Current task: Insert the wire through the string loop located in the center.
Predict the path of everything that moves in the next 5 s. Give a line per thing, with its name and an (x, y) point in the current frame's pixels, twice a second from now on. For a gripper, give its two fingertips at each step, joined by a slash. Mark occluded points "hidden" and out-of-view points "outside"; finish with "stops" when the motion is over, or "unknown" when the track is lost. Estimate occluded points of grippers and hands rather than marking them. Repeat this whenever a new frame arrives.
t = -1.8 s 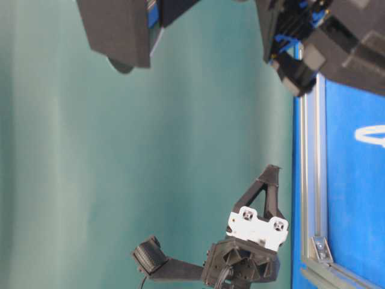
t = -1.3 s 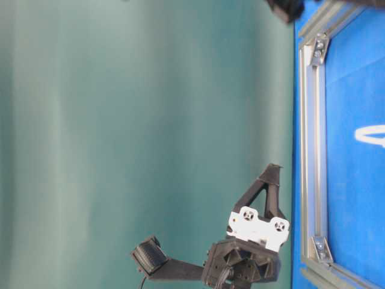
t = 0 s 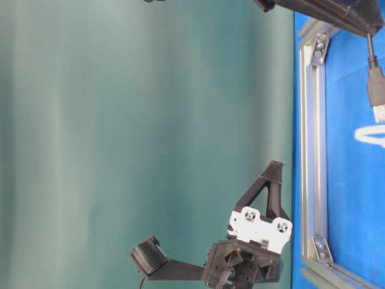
black wire with USB plug: (376, 84) (375, 87) (375, 87) (375, 87) (377, 87) (379, 100) (381, 152) (383, 170) stops
left gripper: (276, 161)/(281, 163) (274, 160)/(279, 161) (273, 160)/(279, 161) (273, 160)/(279, 161) (273, 160)/(279, 161) (273, 159)/(278, 161) (272, 157)/(278, 159) (272, 156)/(277, 158) (283, 156)/(289, 158) (306, 164)/(316, 167) (319, 169)/(335, 174)
right gripper: (367, 35)/(375, 31) (366, 38)/(374, 34) (366, 38)/(374, 34) (366, 38)/(374, 34) (368, 38)/(377, 34) (373, 53)/(380, 49) (378, 105)/(384, 102) (379, 124)/(384, 122) stops

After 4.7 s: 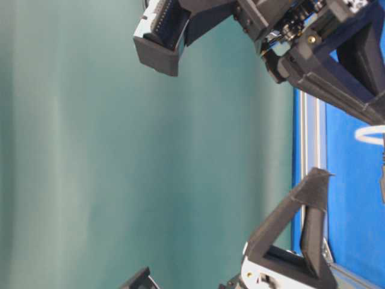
left gripper: (318, 169)/(328, 173) (320, 169)/(341, 175) (323, 169)/(353, 176) (341, 166)/(367, 173) (384, 164)/(384, 173) (384, 164)/(384, 173) (384, 164)/(384, 173) (384, 166)/(384, 171) (384, 167)/(384, 170) stops
right gripper: (379, 126)/(384, 124) (379, 126)/(384, 124) (379, 126)/(384, 124) (379, 126)/(384, 124) (379, 126)/(384, 124) (379, 126)/(384, 124) (379, 126)/(384, 124) (382, 126)/(384, 123) (380, 126)/(384, 121) (374, 128)/(384, 119) (369, 129)/(384, 117)

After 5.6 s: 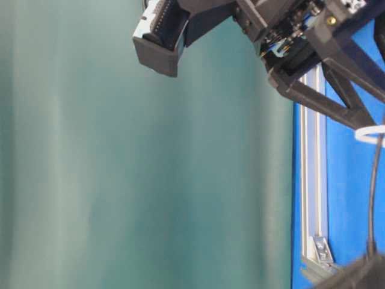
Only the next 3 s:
black wire with USB plug: (373, 190) (374, 247) (377, 255) hidden hidden hidden hidden
right gripper: (369, 129)/(384, 117) (372, 128)/(384, 114) (370, 127)/(384, 113) (371, 126)/(384, 112) (354, 119)/(384, 103) (324, 105)/(360, 86) (302, 94)/(333, 72)

